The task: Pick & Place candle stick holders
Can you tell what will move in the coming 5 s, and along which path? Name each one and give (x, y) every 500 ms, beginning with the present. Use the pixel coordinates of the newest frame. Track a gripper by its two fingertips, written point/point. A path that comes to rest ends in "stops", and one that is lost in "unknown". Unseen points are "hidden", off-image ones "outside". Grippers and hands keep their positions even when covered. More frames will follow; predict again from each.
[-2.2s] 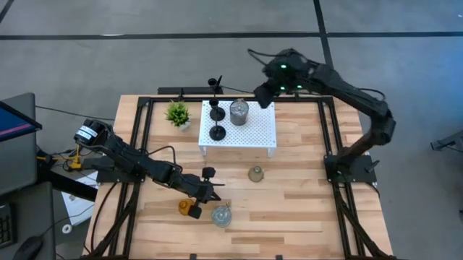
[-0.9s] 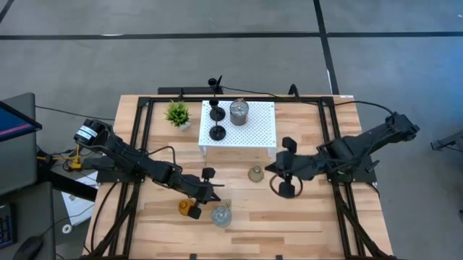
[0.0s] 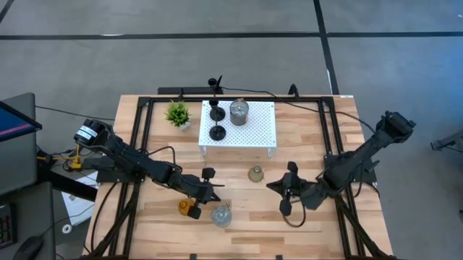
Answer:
clear glass jar with metal lid: (221, 216) (221, 216) (221, 216) (221, 216) (221, 216) (221, 216) (226, 210) (235, 197) (241, 186) stops
left gripper: (221, 201)/(221, 199) (221, 201)/(221, 199) (221, 201)/(221, 199) (218, 208)/(218, 207) (211, 219)/(213, 217) (210, 227)/(213, 219) (221, 223)/(223, 206) (230, 210)/(229, 192) (233, 204)/(231, 187) (230, 195)/(230, 191) (230, 192)/(230, 189)

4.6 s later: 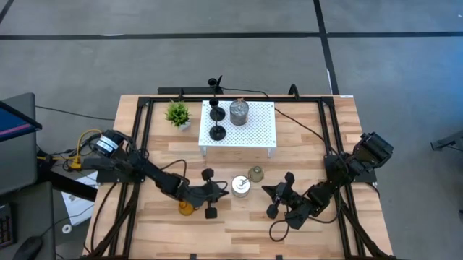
left gripper: (229, 194)/(229, 191) (230, 191)/(230, 189) (231, 187)/(231, 186) (232, 184)/(232, 183) (233, 184)/(233, 183) (233, 185)/(233, 183) (233, 180)/(233, 178) (233, 169)/(232, 167) (235, 170)/(233, 159) (237, 176)/(234, 159) (237, 178)/(234, 162)
right gripper: (261, 187)/(262, 186) (258, 193)/(259, 191) (254, 199)/(254, 195) (249, 202)/(250, 196) (247, 200)/(250, 190) (245, 197)/(250, 184) (244, 196)/(249, 181) (245, 199)/(248, 184) (245, 201)/(247, 186) (247, 201)/(250, 187) (247, 201)/(251, 187)

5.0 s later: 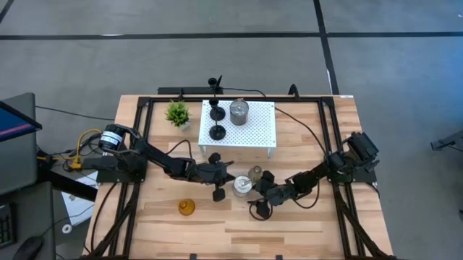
clear glass jar with metal lid: (242, 186) (242, 187) (242, 188) (242, 188) (242, 188) (240, 192) (238, 195) (238, 195) (238, 195) (238, 194) (247, 181)
left gripper: (237, 178)/(234, 162) (237, 179)/(234, 162) (237, 180)/(234, 162) (237, 180)/(234, 162) (237, 180)/(234, 162) (237, 181)/(234, 163) (238, 181)/(234, 163) (237, 181)/(234, 163) (234, 178)/(234, 163) (234, 178)/(234, 164) (233, 179)/(233, 174)
right gripper: (247, 201)/(251, 187) (250, 199)/(254, 184) (253, 196)/(256, 181) (250, 196)/(254, 181) (249, 197)/(252, 179) (241, 202)/(246, 183) (235, 205)/(242, 185) (235, 205)/(243, 185) (236, 206)/(243, 186) (235, 204)/(243, 184) (244, 192)/(253, 171)

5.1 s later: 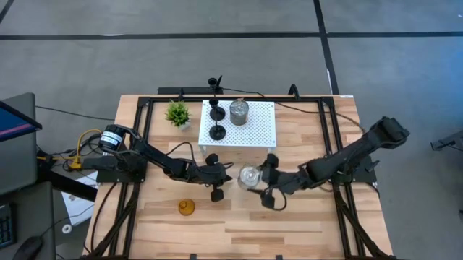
clear glass jar with metal lid: (249, 178) (250, 144) (247, 133) (242, 136) (238, 137) (236, 132) stops
right gripper: (246, 189)/(255, 168) (244, 155)/(258, 137) (240, 144)/(255, 126) (237, 147)/(250, 130) (232, 148)/(245, 130) (231, 143)/(244, 125) (233, 138)/(245, 121) (233, 140)/(245, 121) (235, 142)/(245, 122) (236, 145)/(246, 125) (248, 160)/(253, 141)

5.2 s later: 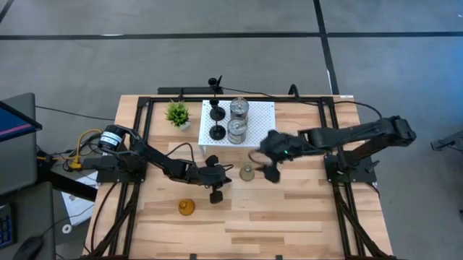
green glass candlestick holder: (247, 173) (247, 173) (247, 173) (247, 173) (245, 172) (245, 171) (245, 171) (245, 175) (252, 175) (261, 146) (265, 126)
right gripper: (255, 169)/(257, 150) (265, 191)/(268, 174) (259, 190)/(263, 175) (251, 187)/(257, 174) (244, 178)/(251, 166) (242, 173)/(248, 163) (241, 170)/(247, 164) (242, 173)/(247, 168) (250, 172)/(255, 167) (259, 143)/(265, 138) (264, 123)/(270, 118)

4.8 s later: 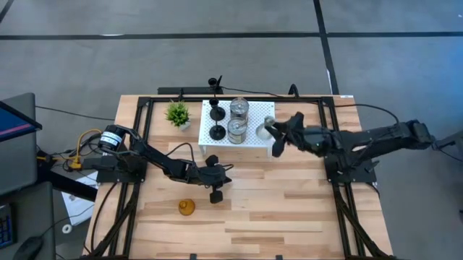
green glass candlestick holder: (265, 129) (264, 122) (262, 115) (261, 113) (261, 114) (259, 116) stops
left gripper: (232, 181)/(232, 179) (232, 181)/(232, 179) (232, 181)/(232, 179) (232, 181)/(232, 179) (232, 181)/(232, 179) (232, 181)/(232, 176) (226, 181)/(226, 166) (201, 182)/(197, 166) (188, 186)/(185, 168) (182, 196)/(186, 175) (182, 207)/(192, 185)
right gripper: (265, 126)/(271, 121) (262, 119)/(269, 114) (260, 111)/(267, 106) (259, 108)/(267, 103) (258, 111)/(268, 104) (261, 122)/(268, 115) (271, 153)/(272, 148) (274, 175)/(275, 173) (272, 186)/(273, 184) stops

